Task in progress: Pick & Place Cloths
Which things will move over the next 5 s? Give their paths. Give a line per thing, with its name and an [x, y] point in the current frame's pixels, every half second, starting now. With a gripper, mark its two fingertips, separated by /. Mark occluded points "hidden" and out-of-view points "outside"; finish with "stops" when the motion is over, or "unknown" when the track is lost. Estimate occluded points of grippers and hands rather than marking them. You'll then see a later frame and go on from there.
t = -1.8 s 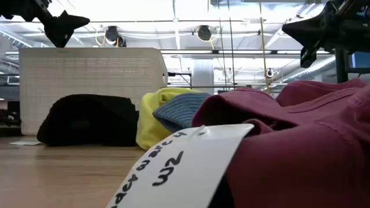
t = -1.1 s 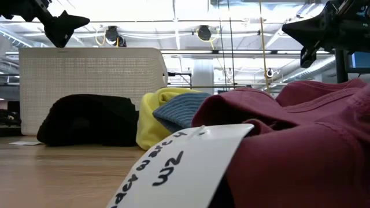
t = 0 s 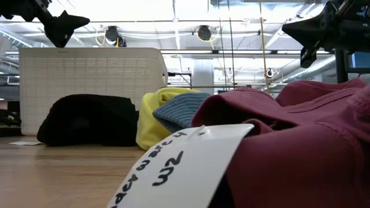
left gripper: [89, 21]/[90, 20] [89, 21]/[90, 20] [92, 20]/[92, 18] [97, 9]/[98, 8] outside outside [142, 13]/[145, 12] [135, 34]/[142, 24] [121, 67]/[135, 48] [113, 87]/[128, 76] [102, 112]/[115, 105]

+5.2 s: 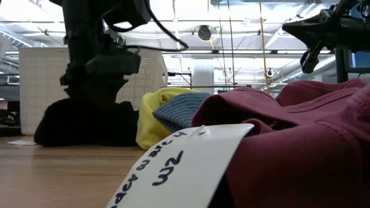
black cloth: [88, 122] [86, 105] [84, 88] [142, 27] [179, 6] [174, 7] [171, 8] [167, 10] [171, 11] [174, 12] [197, 15]
left gripper: [97, 122]/[110, 117] [92, 100]/[101, 96] [87, 77]/[91, 76] [109, 14]/[113, 13] outside outside outside outside outside outside outside
right gripper: [282, 28]/[283, 26] [282, 27]/[283, 25] [282, 27]/[283, 24] [301, 0]/[302, 0] outside outside outside outside outside outside outside

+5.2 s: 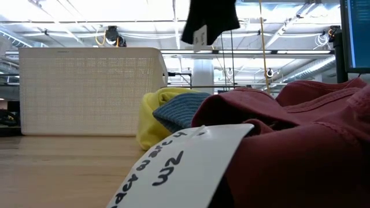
black cloth: [211, 16] [208, 38] [206, 59] [203, 76] hidden hidden hidden hidden hidden hidden hidden
right gripper: outside outside outside [203, 70]/[205, 71] [200, 83]/[203, 85] [197, 97]/[200, 98] [195, 83]/[197, 85] outside outside outside outside

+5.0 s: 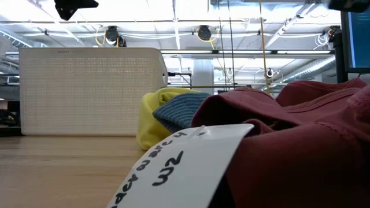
light grey sock: hidden hidden hidden hidden hidden hidden [311, 6] hidden hidden [237, 2] [219, 36]
left gripper: [97, 6]/[98, 4] [90, 4]/[92, 2] [84, 3]/[85, 1] [80, 2]/[82, 0] outside outside outside outside outside outside outside

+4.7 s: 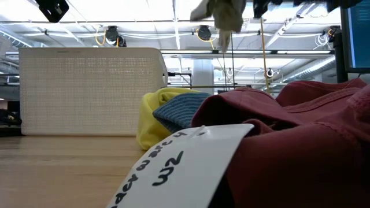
light grey sock: [222, 12] [216, 53] [205, 73] [202, 86] hidden hidden hidden hidden hidden hidden hidden
right gripper: outside [220, 38]/[219, 36] [206, 61]/[205, 59] [203, 84]/[202, 83] [205, 98]/[209, 101] [210, 96]/[218, 99] [222, 70]/[226, 71] [234, 44]/[234, 43] outside outside outside

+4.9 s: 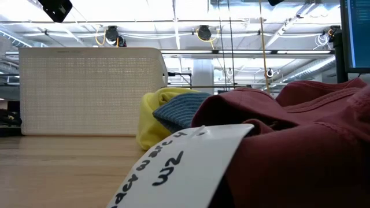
maroon underwear with tag: [292, 146] [292, 146] [292, 146] [292, 146] [292, 147] [292, 149] [292, 149] [289, 125] [283, 54] hidden hidden
right gripper: outside outside [329, 12]/[361, 6] [337, 38]/[369, 28] [312, 84]/[366, 79] [309, 114]/[367, 110] [327, 116]/[355, 115] outside outside outside outside

